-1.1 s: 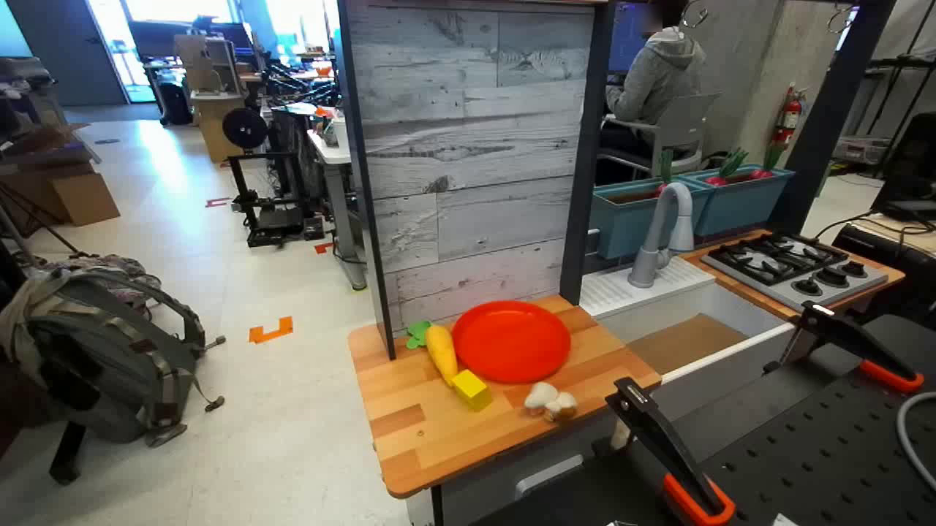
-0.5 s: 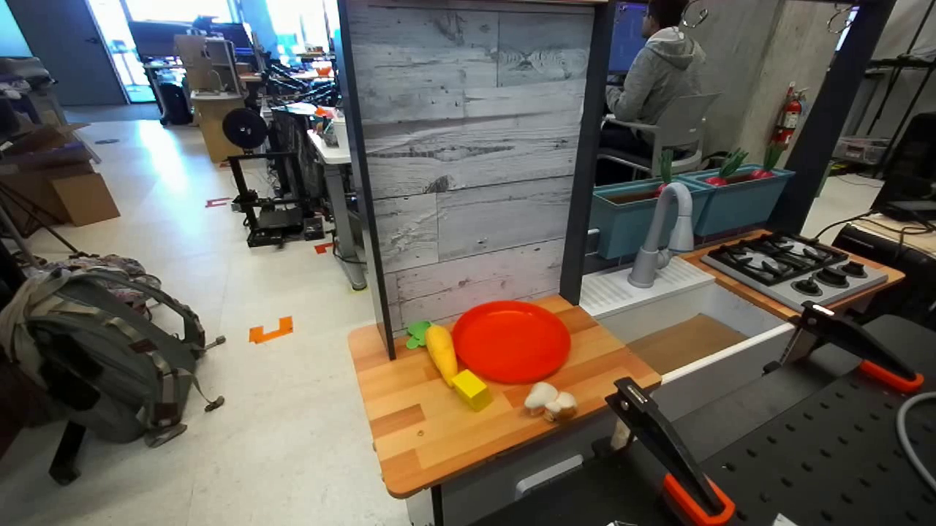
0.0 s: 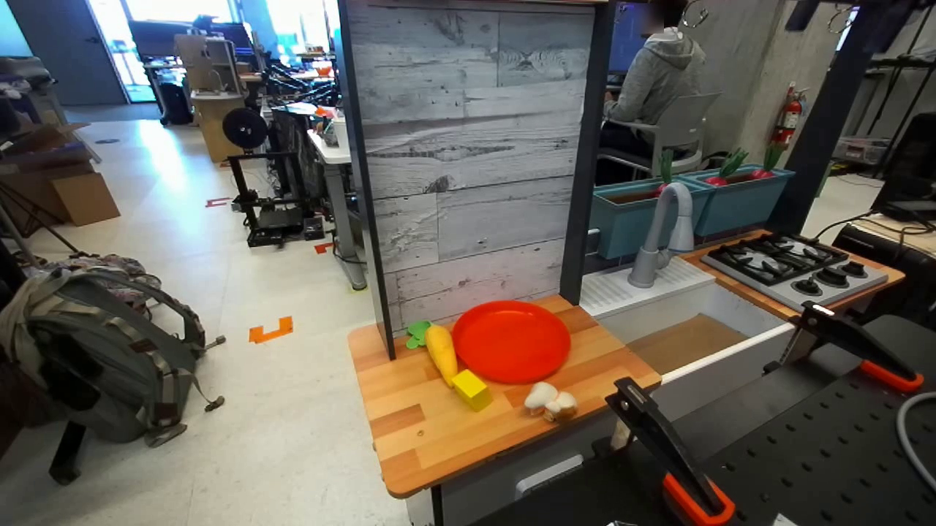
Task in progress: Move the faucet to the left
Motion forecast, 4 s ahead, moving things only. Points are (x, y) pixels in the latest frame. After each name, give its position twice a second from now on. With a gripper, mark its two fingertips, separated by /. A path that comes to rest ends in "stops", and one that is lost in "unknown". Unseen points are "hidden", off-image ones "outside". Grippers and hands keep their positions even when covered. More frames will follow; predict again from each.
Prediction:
gripper: (876, 50)/(802, 31) (783, 151)/(720, 140) (746, 203)/(690, 196) (722, 209)/(670, 201) (701, 218)/(679, 214) (692, 218)/(677, 216) (656, 210)/(642, 205) (619, 172)/(607, 165) (642, 177)/(610, 158)

